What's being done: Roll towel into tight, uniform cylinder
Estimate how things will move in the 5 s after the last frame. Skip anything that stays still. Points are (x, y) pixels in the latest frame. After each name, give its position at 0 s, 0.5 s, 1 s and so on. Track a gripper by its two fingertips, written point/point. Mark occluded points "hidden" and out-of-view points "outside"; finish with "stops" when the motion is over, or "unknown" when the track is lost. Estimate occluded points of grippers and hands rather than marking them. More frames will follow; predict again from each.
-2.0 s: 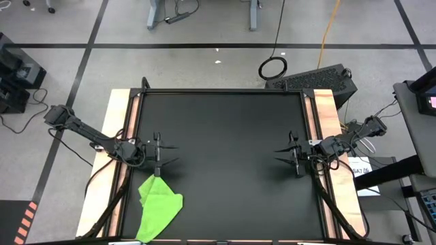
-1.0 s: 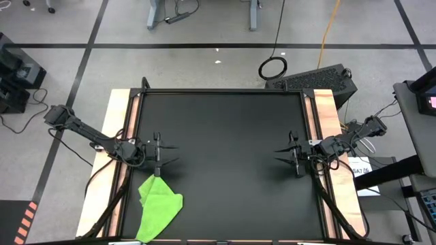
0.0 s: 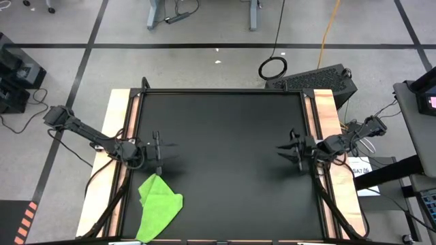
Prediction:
green towel: (158, 207) (158, 207) (158, 207) (158, 207) (158, 207) (158, 207) (158, 207) (158, 207) (159, 207) (160, 207) (170, 202)
left gripper: (178, 144)/(179, 155) (178, 144)/(179, 155) (175, 137)/(174, 145) (175, 138)/(173, 145) (173, 163)/(169, 171) (160, 179)/(151, 186) (156, 183)/(146, 191) (156, 184)/(146, 191) (158, 182)/(152, 188) (160, 181)/(157, 184) (172, 178)/(170, 180)
right gripper: (276, 147)/(277, 153) (279, 140)/(281, 144) (282, 136)/(285, 139) (282, 132)/(286, 138) (272, 136)/(274, 143) (259, 145)/(260, 157) (258, 149)/(257, 162) (258, 149)/(257, 161) (256, 149)/(255, 160) (255, 149)/(254, 160) (245, 153)/(245, 164)

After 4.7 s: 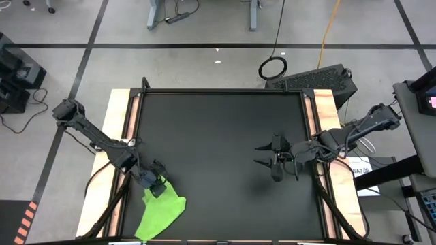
green towel: (160, 208) (177, 198) (191, 190) (191, 191) (192, 191) (192, 190) stops
left gripper: (161, 180)/(159, 182) (180, 177)/(178, 179) (195, 177)/(193, 179) (193, 186)/(191, 188) (194, 183)/(192, 185) (196, 180)/(194, 182) stops
right gripper: (254, 149)/(253, 160) (240, 156)/(240, 167) (226, 164)/(227, 175) (219, 172)/(220, 182) (215, 172)/(217, 182) (211, 172)/(213, 182) (208, 172)/(210, 182) (207, 175)/(208, 183) (208, 172)/(209, 180) (212, 169)/(214, 174) (216, 167)/(217, 170)

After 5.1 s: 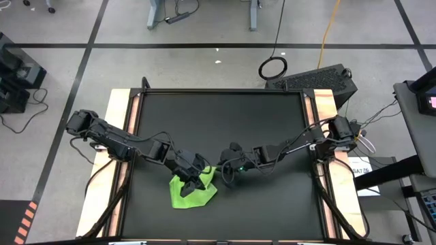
green towel: (193, 187) (193, 187) (193, 187) (196, 185) (206, 182) (206, 182) (206, 182) (207, 182) (211, 178) (223, 157) (226, 139)
left gripper: (198, 178)/(196, 180) (198, 178)/(196, 180) (199, 178)/(197, 180) (202, 177)/(197, 181) (198, 167)/(191, 176) (201, 159)/(193, 169) (200, 159)/(192, 168) (200, 161)/(196, 165) (200, 159)/(198, 161) (196, 145)/(195, 147) (187, 124)/(187, 126)
right gripper: (216, 167)/(217, 170) (217, 170)/(218, 174) (216, 167)/(217, 169) (224, 167)/(225, 169) (240, 170)/(240, 172) (240, 171)/(241, 174) (240, 171)/(241, 174) (240, 171)/(241, 174) (245, 168)/(246, 170) (258, 156)/(259, 158) (274, 137)/(274, 139)

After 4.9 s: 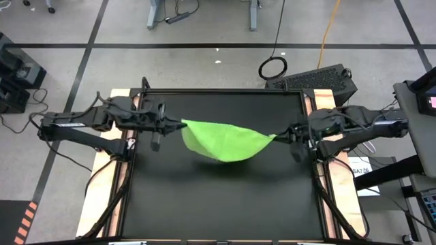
green towel: (225, 140) (227, 136) (228, 144) (228, 145) (227, 162) (222, 176) (212, 177) (204, 178) (204, 178) (204, 178) (208, 175)
left gripper: (187, 124)/(187, 126) (187, 124)/(187, 125) (184, 135)/(184, 137) (181, 144)/(180, 146) (179, 148)/(178, 150) (180, 149)/(179, 151) (185, 146)/(184, 148) (189, 144)/(187, 146) (189, 144)/(187, 146) (189, 144)/(187, 146) (192, 141)/(190, 143)
right gripper: (273, 137)/(273, 140) (278, 137)/(278, 139) (277, 135)/(277, 137) (278, 140)/(278, 142) (280, 148)/(280, 150) (275, 153)/(276, 156) (260, 153)/(262, 159) (245, 154)/(248, 162) (240, 154)/(241, 162) (240, 154)/(241, 157) (242, 151)/(243, 153)

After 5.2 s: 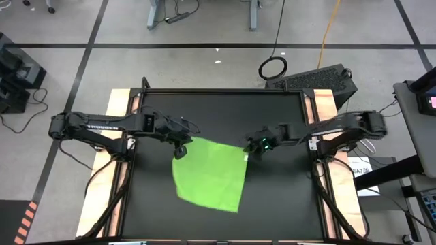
green towel: (210, 174) (229, 141) (228, 168) (234, 163) (236, 163) (236, 166) (236, 168) stops
left gripper: (193, 140)/(191, 142) (188, 129)/(188, 131) (181, 141)/(181, 143) (197, 138)/(195, 140) (202, 143)/(201, 145) (201, 154)/(200, 156) (199, 165)/(197, 168) (199, 171)/(197, 177) (208, 157)/(206, 168) (224, 149)/(224, 160) (236, 152)/(236, 162)
right gripper: (243, 149)/(244, 151) (268, 133)/(269, 135) (281, 148)/(282, 150) (275, 139)/(276, 141) (274, 144)/(275, 146) (276, 154)/(276, 156) (277, 165)/(277, 168) (277, 174)/(278, 177) (276, 170)/(279, 178) (271, 166)/(277, 176) (269, 162)/(276, 172)

